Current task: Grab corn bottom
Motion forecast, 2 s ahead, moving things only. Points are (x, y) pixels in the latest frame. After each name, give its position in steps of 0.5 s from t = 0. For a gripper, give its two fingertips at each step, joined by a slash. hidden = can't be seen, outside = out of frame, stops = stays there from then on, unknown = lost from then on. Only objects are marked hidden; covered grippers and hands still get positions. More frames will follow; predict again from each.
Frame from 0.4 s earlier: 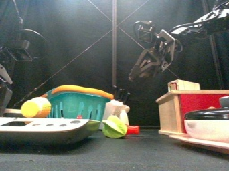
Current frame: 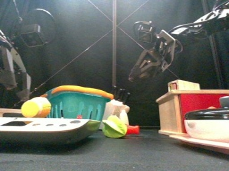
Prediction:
yellow toy corn piece: (36, 107) (36, 107) (36, 107) (40, 105) (43, 104)
robot's left gripper: (33, 96)/(16, 83) (57, 89)/(38, 73) (57, 109)/(36, 101) (57, 112)/(35, 105) (60, 101)/(40, 93)

